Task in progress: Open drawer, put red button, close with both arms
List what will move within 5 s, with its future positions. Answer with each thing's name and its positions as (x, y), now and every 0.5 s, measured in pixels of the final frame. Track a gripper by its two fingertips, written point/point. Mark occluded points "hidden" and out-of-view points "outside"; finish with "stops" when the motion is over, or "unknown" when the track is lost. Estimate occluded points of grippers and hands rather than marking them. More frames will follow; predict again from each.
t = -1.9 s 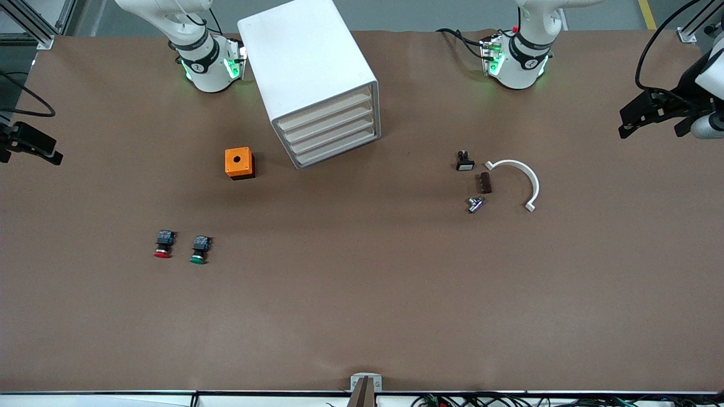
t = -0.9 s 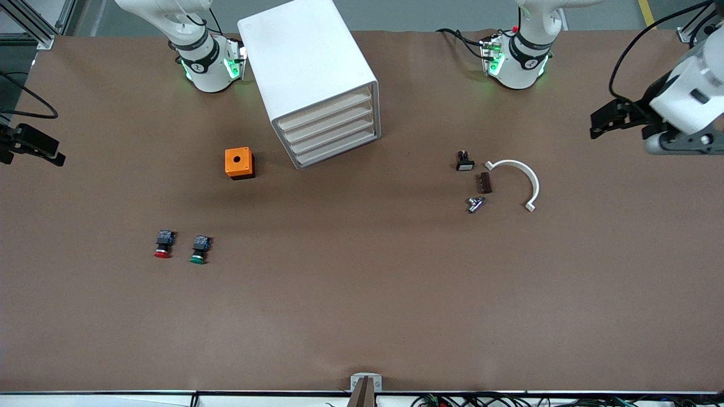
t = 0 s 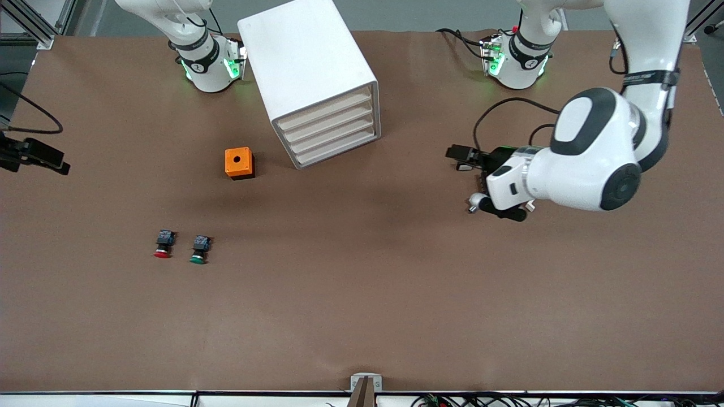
red push button: (164, 244) (164, 244) (164, 244) (164, 244) (164, 244) (164, 244) (164, 244) (163, 244) (161, 246) (152, 246) (146, 241)
robot's left gripper: (448, 153)/(477, 164) (388, 149)/(414, 161) (361, 140)/(378, 155) (346, 133)/(358, 150) (335, 125)/(344, 141) (327, 122)/(335, 137) (325, 121)/(330, 135) (322, 122)/(326, 130) (319, 122)/(321, 129) stops
robot's right gripper: (21, 168)/(67, 171) (56, 199)/(97, 201) (84, 215)/(121, 218) (108, 230)/(141, 232) (131, 238)/(161, 241) (142, 237)/(171, 241) (149, 235)/(176, 239) (159, 236)/(172, 238) (159, 237)/(171, 239) (151, 239)/(163, 241) (140, 231)/(154, 233)

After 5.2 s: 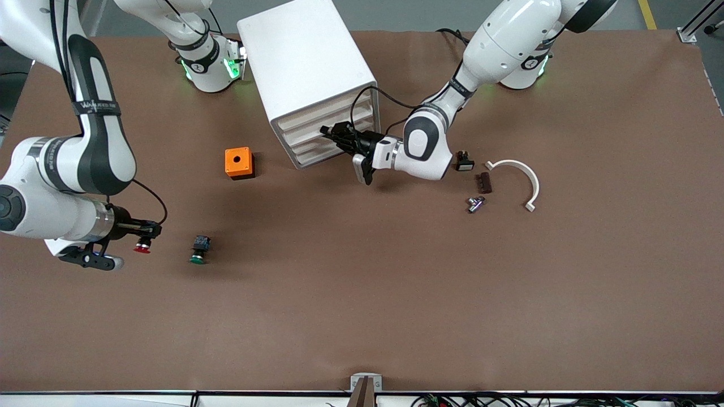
red push button: (145, 239) (169, 227) (193, 215) (220, 202) (261, 185) (302, 169) (333, 159) (341, 163) stops
white cabinet drawer: (317, 98) (324, 113) (331, 129) (337, 141) stops
robot's left gripper: (320, 130)/(321, 133) (330, 156)/(331, 158) (345, 180)/(346, 182) (350, 183)/(355, 191) (389, 203)/(404, 213) (438, 218)/(464, 229) (469, 227)/(503, 236) (467, 234)/(501, 231) (445, 237)/(478, 227) (425, 238)/(458, 227) (384, 217)/(415, 206)
robot's right gripper: (145, 226)/(159, 229) (147, 222)/(162, 226) (174, 208)/(188, 214) (231, 184)/(243, 193) (281, 160)/(291, 172) (318, 145)/(326, 157) (343, 148)/(350, 160) (346, 152)/(353, 164) (345, 145)/(358, 167) (307, 139)/(324, 171) (197, 143)/(228, 167)

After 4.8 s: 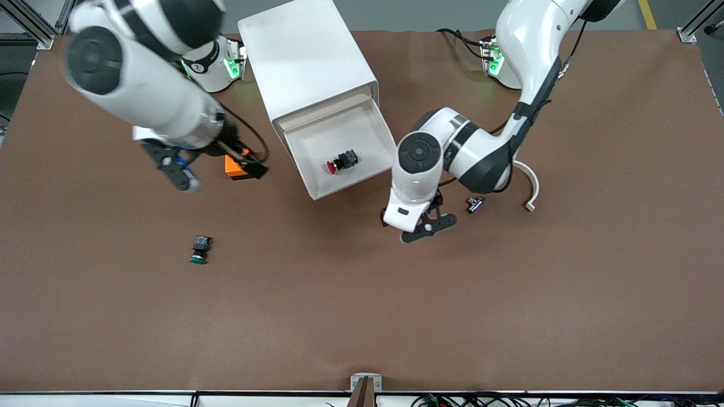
red push button: (343, 162) (343, 162) (339, 157) (334, 149) hidden hidden hidden hidden hidden hidden hidden
white cabinet drawer: (337, 141) (337, 141) (334, 136) (329, 126) (324, 116) (320, 106) (317, 97) stops
robot's left gripper: (394, 224)/(426, 212) (372, 205)/(402, 195) (355, 186)/(386, 178) (344, 172)/(374, 164) (330, 157)/(360, 150) (317, 141)/(347, 135) (315, 139)/(344, 132) (340, 185)/(369, 175) (401, 236)/(432, 228) (464, 241)/(499, 238) (544, 210)/(585, 209)
robot's right gripper: (239, 141)/(265, 169) (126, 157)/(162, 173) (49, 177)/(92, 182) (42, 177)/(86, 183) (35, 177)/(79, 182) (35, 177)/(79, 182) (31, 177)/(76, 182) (30, 177)/(75, 182) (30, 177)/(75, 183) (22, 176)/(66, 183) (14, 176)/(60, 183)

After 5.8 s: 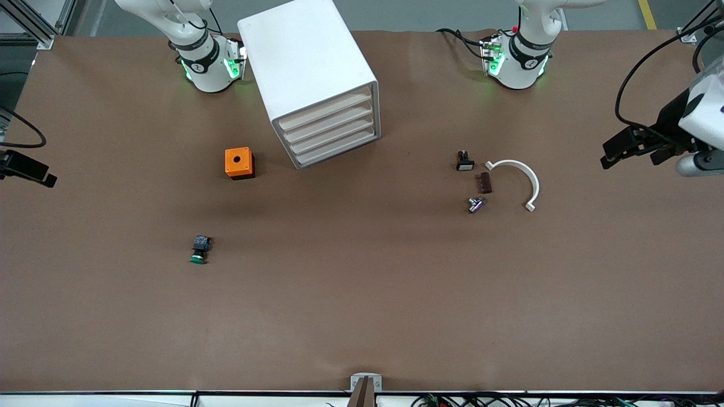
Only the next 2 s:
robot's left gripper: (604, 165)/(650, 161) (617, 146)/(664, 142) (614, 147)/(661, 143) (620, 150)/(668, 147) (622, 150)/(671, 148)

